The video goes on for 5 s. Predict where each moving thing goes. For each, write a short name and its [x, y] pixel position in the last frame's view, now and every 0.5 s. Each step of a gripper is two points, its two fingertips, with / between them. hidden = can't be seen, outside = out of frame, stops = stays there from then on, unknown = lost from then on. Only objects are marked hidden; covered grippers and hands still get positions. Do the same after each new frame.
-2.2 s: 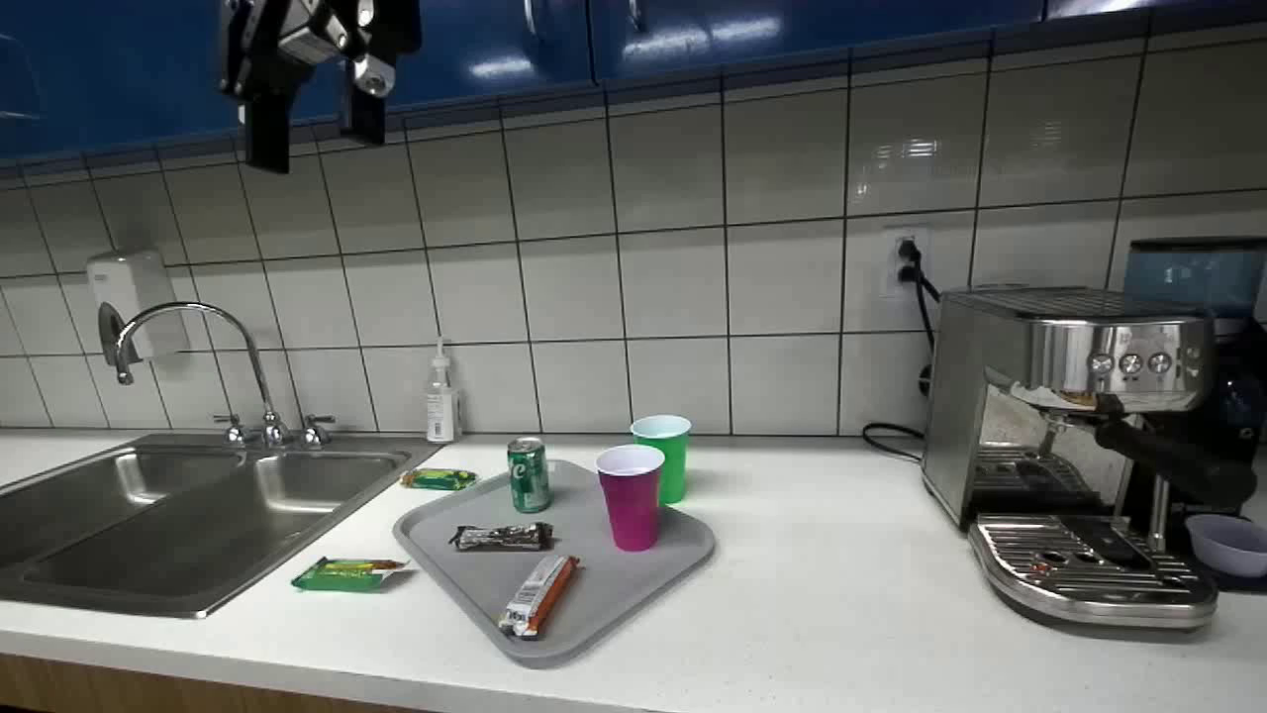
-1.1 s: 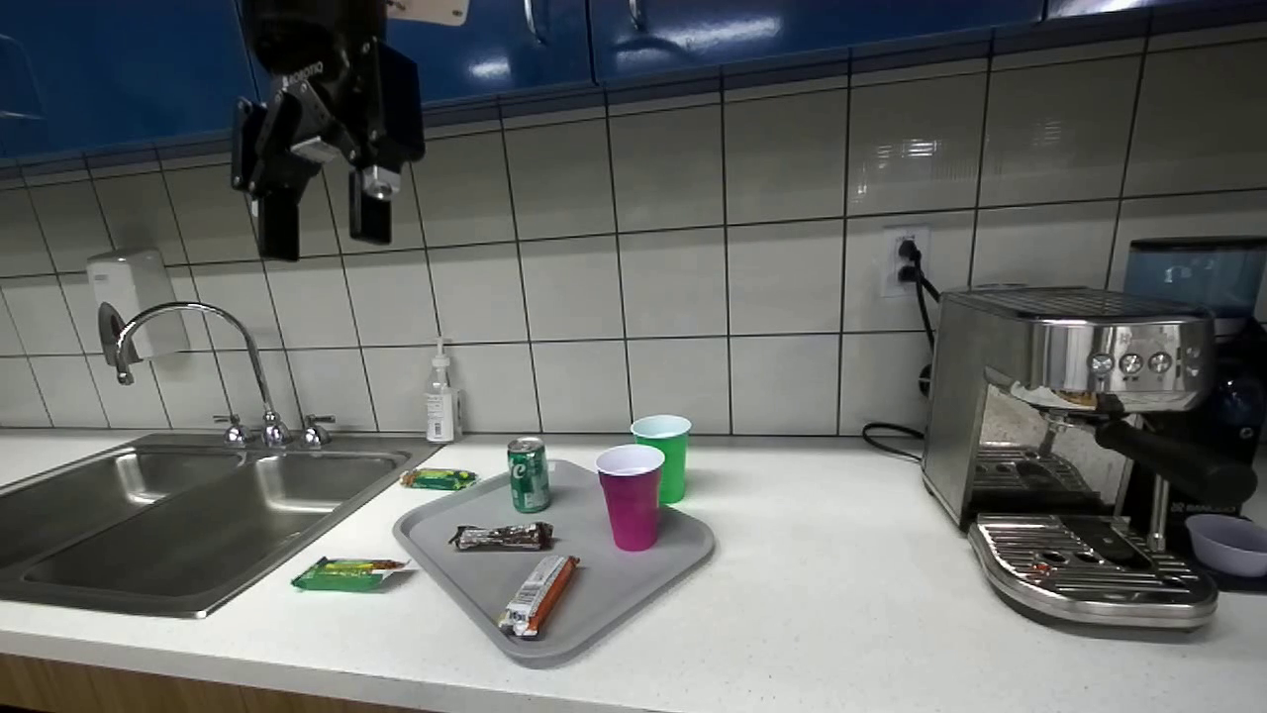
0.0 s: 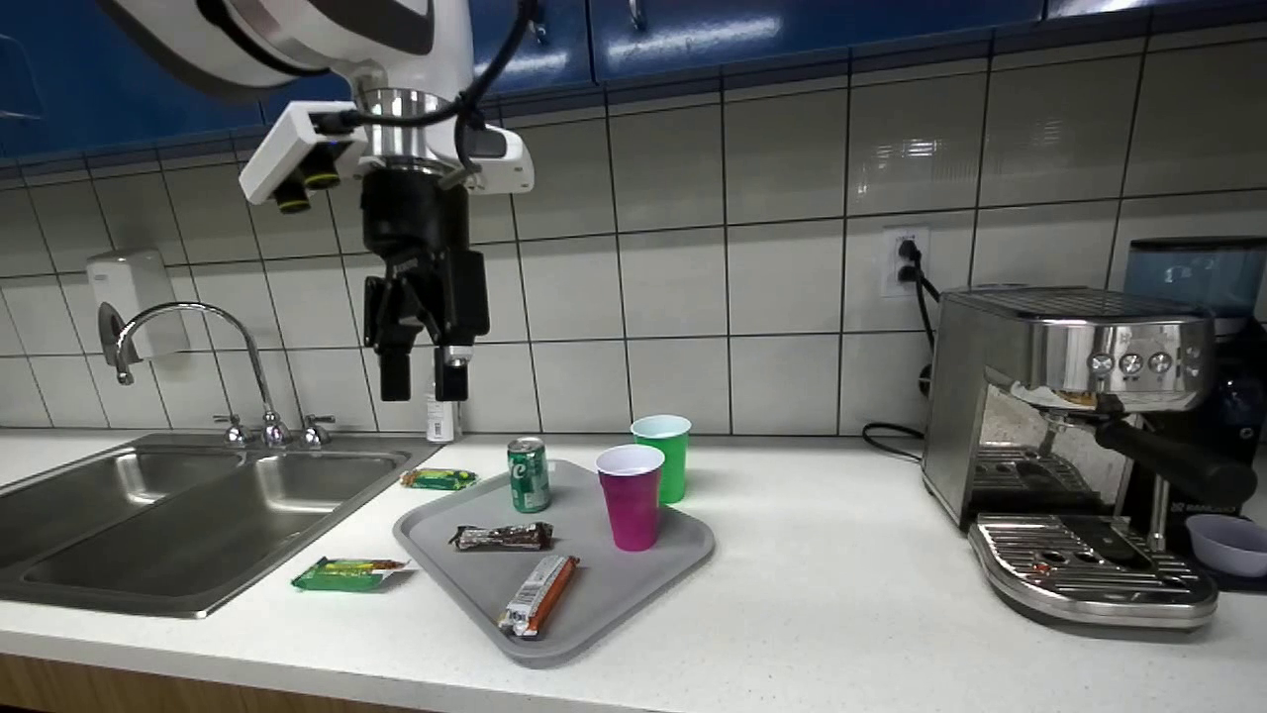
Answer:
gripper: [457, 401]/[399, 402] [509, 451]/[445, 454] [531, 482]/[466, 486] [537, 518]/[471, 519] [534, 553]/[466, 553] [543, 562]/[473, 561] [551, 577]/[482, 576] [552, 576]/[483, 576] [552, 577]/[483, 576] [568, 574]/[500, 573] [582, 581]/[513, 581]

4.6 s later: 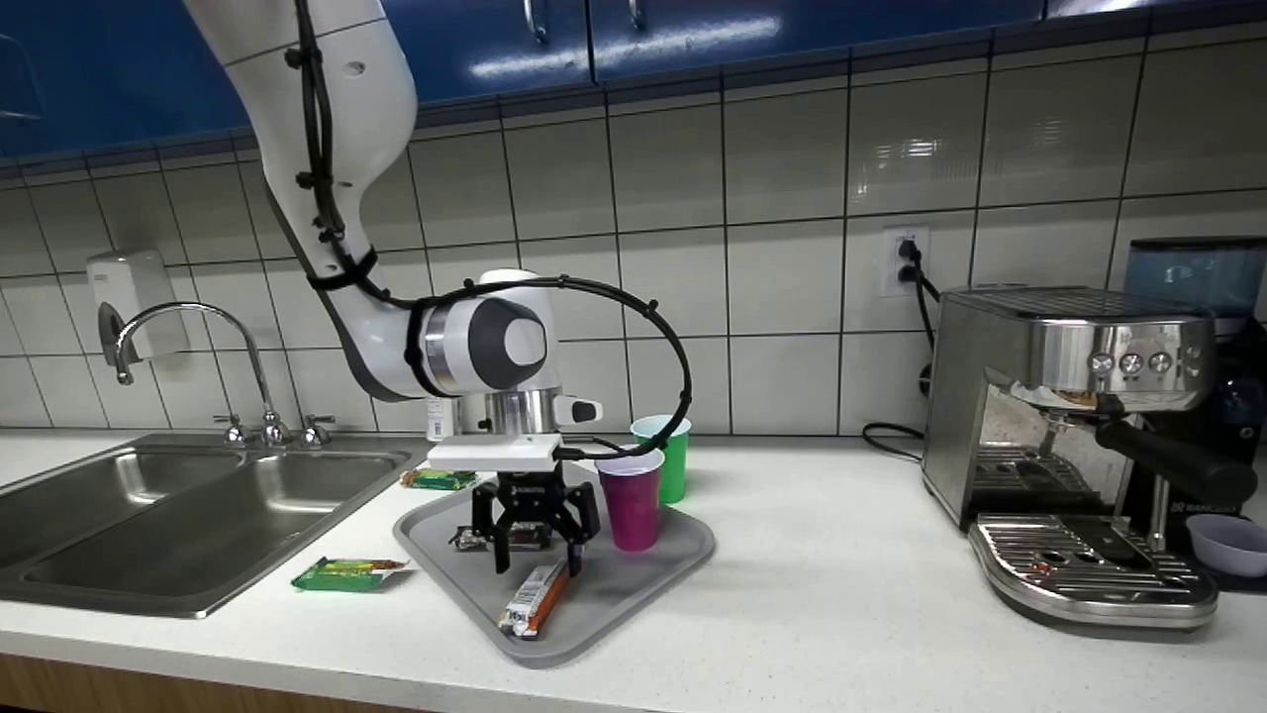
orange and white snack bar: [538, 596] [538, 596] [538, 596] [540, 595] [546, 592] [552, 590] [572, 589] [605, 590] [639, 591] [677, 599] [716, 606]
gripper: [573, 573]/[504, 572] [582, 583]/[513, 583] [582, 584]/[514, 584] [584, 585]/[521, 586] [565, 590]/[533, 590] [570, 589]/[538, 589] [594, 573]/[562, 573] [631, 578]/[598, 576] [673, 588]/[640, 583] [718, 598]/[687, 589] [758, 611]/[729, 600]

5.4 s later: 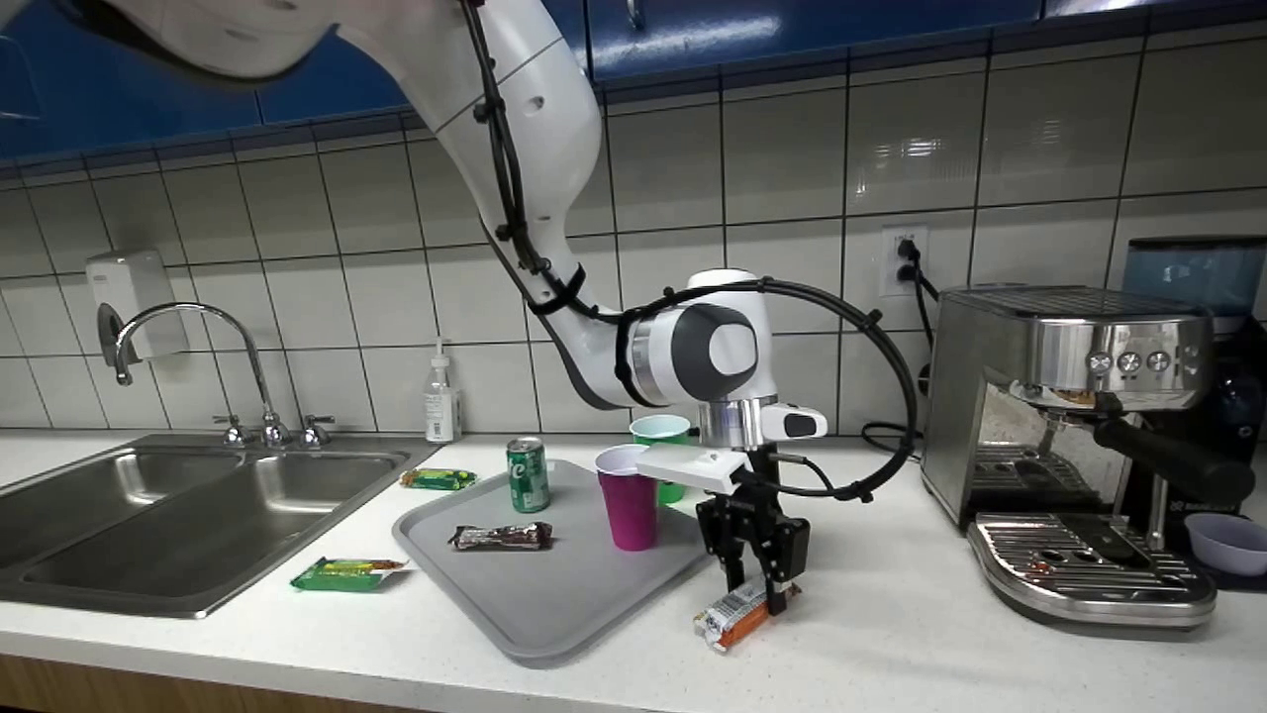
gripper: [778, 613]/[740, 599] [803, 595]/[738, 573] [802, 550]/[736, 531] [758, 498]/[698, 480] [723, 468]/[666, 449] [691, 469]/[636, 450] [686, 475]/[631, 457] [686, 476]/[631, 457] [683, 489]/[628, 470] [676, 501]/[632, 485] [658, 502]/[646, 497]

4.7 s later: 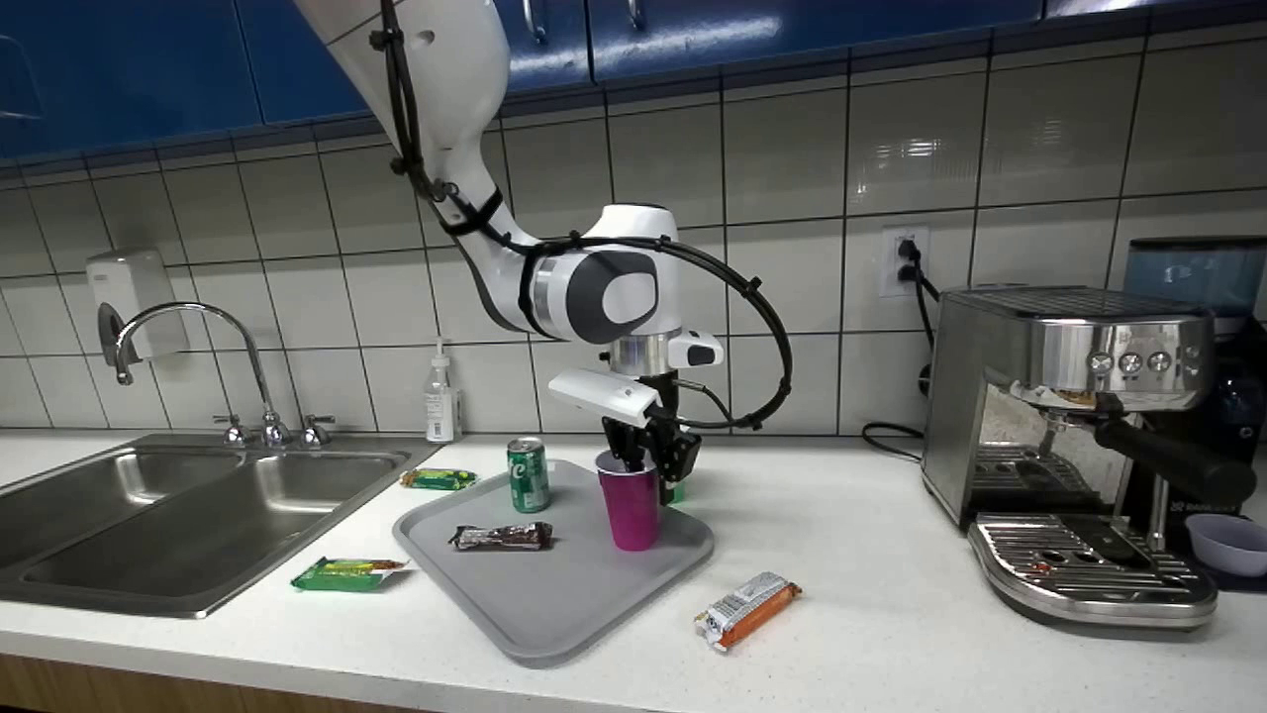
magenta plastic cup: [631, 495] [628, 497] [631, 491] [650, 471] [683, 463] [707, 471] [730, 473] [738, 479] [741, 486] stops
gripper: [668, 503]/[638, 492] [652, 499]/[651, 499] [655, 492]/[654, 492] [676, 473]/[675, 473] [707, 468]/[706, 467] [731, 475]/[729, 475] [756, 478]/[754, 478] [762, 484]/[760, 483] [764, 491]/[762, 491] [768, 494]/[745, 480] [782, 479]/[734, 453]

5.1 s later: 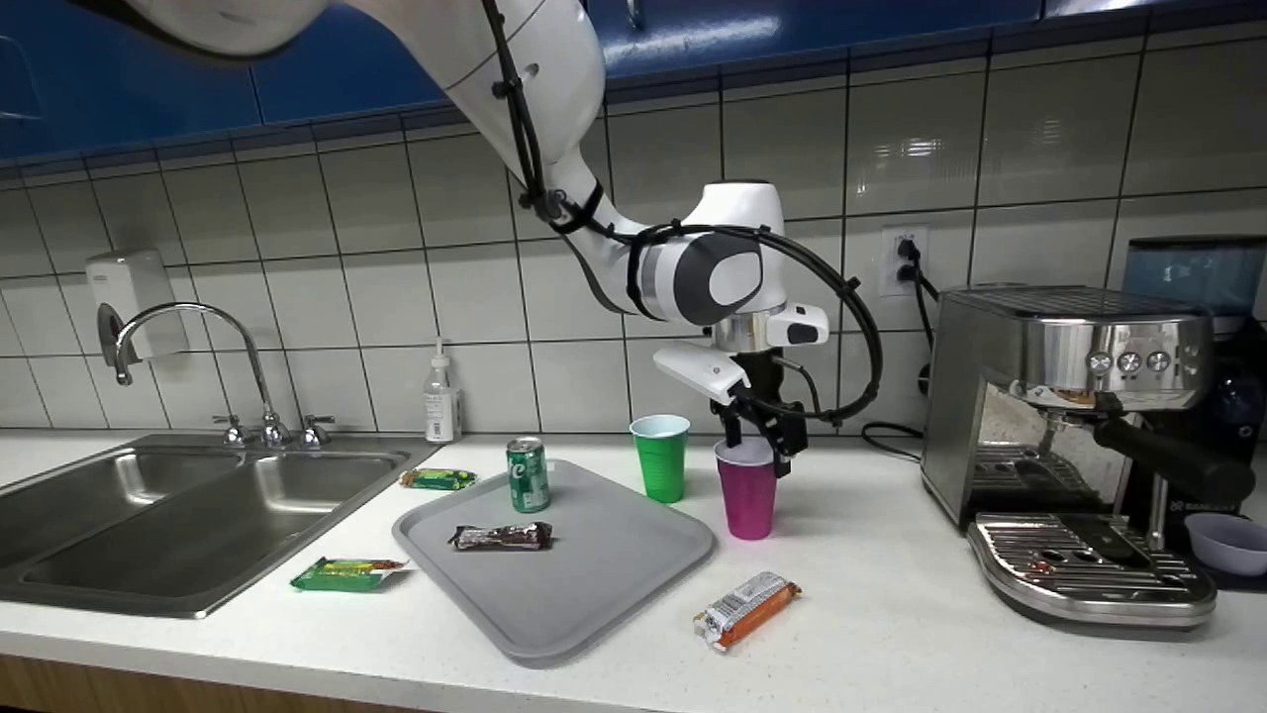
gripper: [784, 475]/[736, 450] [789, 459]/[739, 434] [781, 450]/[730, 426] [758, 442]/[707, 419] [719, 442]/[669, 419] [672, 449]/[623, 429] [638, 463]/[589, 444] [633, 469]/[582, 451] [616, 488]/[570, 467] [581, 508]/[541, 484] [542, 520]/[512, 495]

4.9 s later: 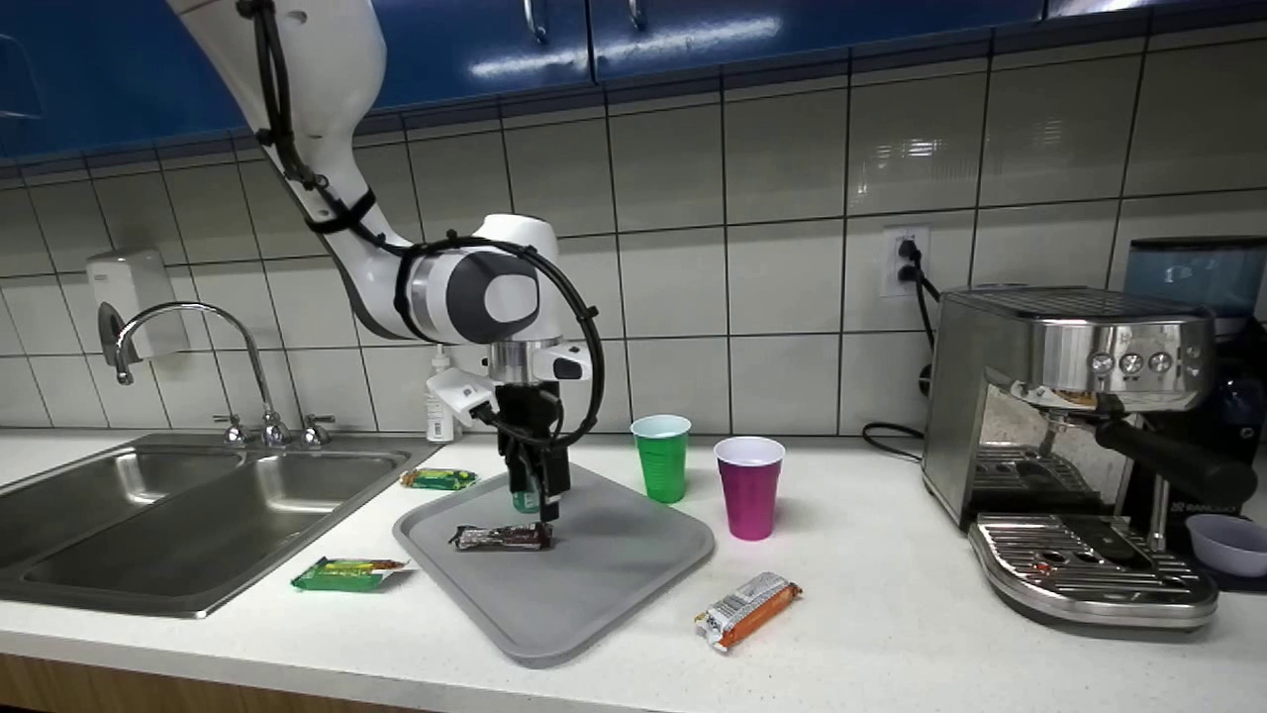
dark brown candy bar: [501, 537] [501, 537] [501, 537] [501, 537] [501, 537] [504, 542] [509, 541] [507, 513] [478, 504] [448, 497] [428, 493]
gripper: [552, 518]/[519, 493] [522, 526]/[499, 500] [513, 530]/[498, 504] [516, 544]/[503, 519] [519, 554]/[506, 529] [518, 552]/[512, 540] [519, 545]/[516, 540] [517, 519]/[515, 516] [490, 500]/[489, 496] [458, 498]/[455, 494] [434, 493]/[430, 490]

